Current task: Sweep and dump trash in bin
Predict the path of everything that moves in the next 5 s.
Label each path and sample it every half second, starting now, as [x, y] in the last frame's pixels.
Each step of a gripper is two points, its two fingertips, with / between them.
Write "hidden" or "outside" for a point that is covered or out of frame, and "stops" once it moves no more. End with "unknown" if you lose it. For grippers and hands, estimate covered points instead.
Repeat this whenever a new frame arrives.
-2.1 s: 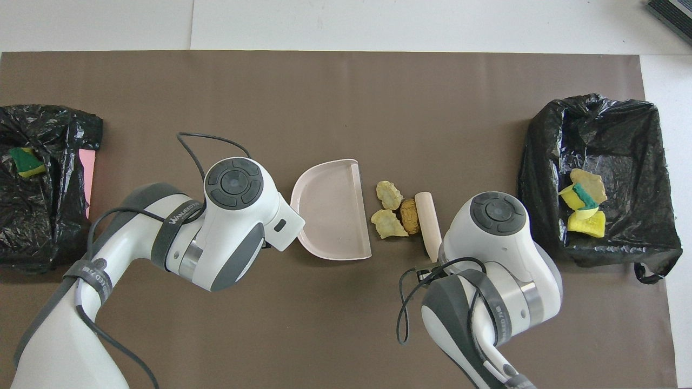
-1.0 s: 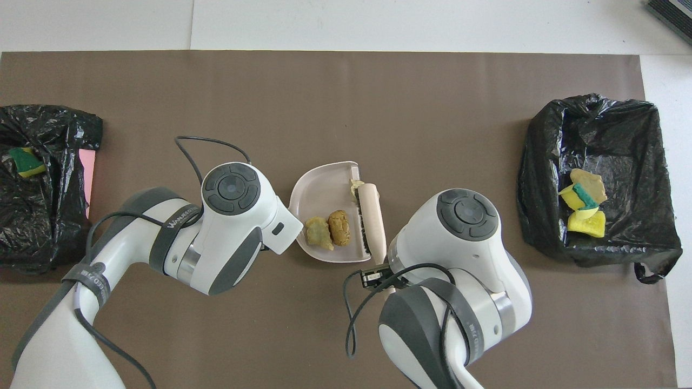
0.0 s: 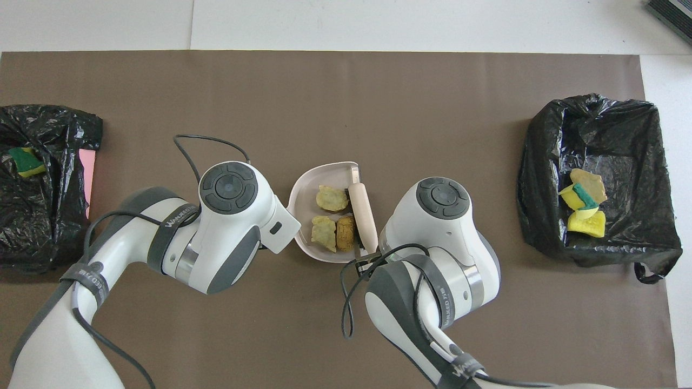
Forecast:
pale pink dustpan: [315, 214] [311, 212] [292, 202] [263, 187] [128, 166] [7, 173] [0, 210] [1, 233] hidden hidden [56, 107]
beige hand brush: [371, 244] [366, 269] [370, 296] [370, 318] [370, 324] stops
pale yellow oval scrap: [331, 198] [316, 200] [298, 188] [270, 173] [132, 155] [5, 164] hidden hidden [26, 199] stops
yellow angular scrap: [323, 232] [309, 234] [289, 224] [260, 210] [130, 196] [8, 205] hidden hidden [9, 229] stops
orange-brown scrap: [345, 233] [331, 238] [312, 229] [284, 214] [158, 196] [32, 195] [0, 209] hidden [35, 223] stops
robot's left gripper: [263, 224]/[262, 210] [262, 223]/[261, 210] [232, 210]/[232, 197] [130, 187]/[128, 172] [13, 201]/[8, 186] outside outside outside outside outside outside
robot's right gripper: [377, 281]/[366, 285] [387, 298]/[375, 297] [381, 350]/[369, 351] [378, 362]/[366, 363] [375, 362]/[363, 362] [379, 357]/[348, 358] [390, 316]/[345, 316] [434, 281]/[385, 277] [511, 228]/[457, 223] [568, 199]/[509, 191] [675, 193]/[608, 184]

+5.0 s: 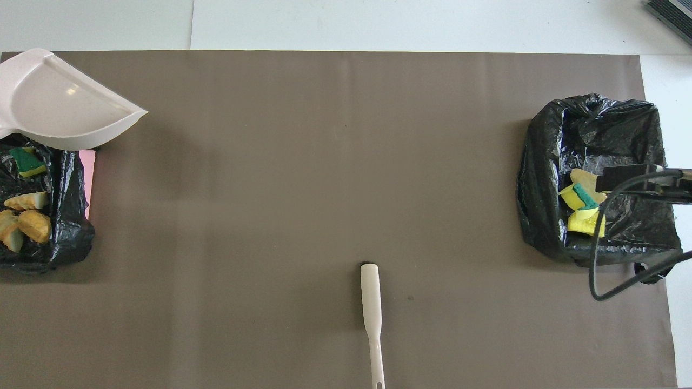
pale pink dustpan: [56, 107] [181, 97] [289, 118] [340, 144] [364, 148] stops
robot's left gripper: [6, 143]/outside [155, 132]/[140, 128] [280, 154]/[265, 151] [343, 188]/[329, 185] [371, 186]/[357, 184] [369, 191]/[356, 190] [372, 182]/[333, 180] [290, 170]/[240, 162] [167, 185]/[104, 173] [97, 200]/[27, 190] [42, 191]/outside
robot's right gripper: [683, 193]/[615, 184] outside/[675, 189] [687, 196]/[627, 186] outside/[643, 188] outside/[646, 189] outside/[646, 189] outside/[642, 189] outside/[637, 190] outside/[629, 190] stops

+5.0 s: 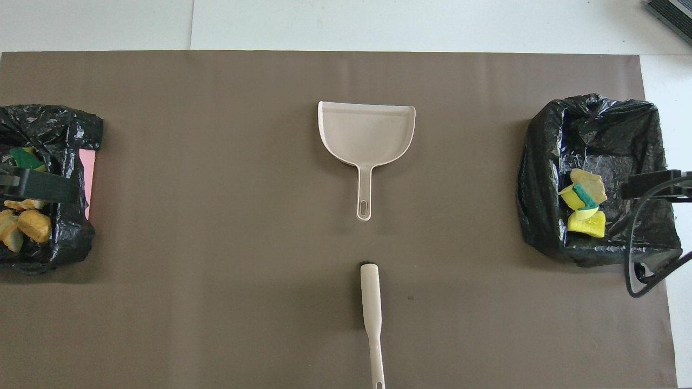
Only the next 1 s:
robot's left gripper: [42, 191]/outside [37, 191]/outside [22, 189]/outside

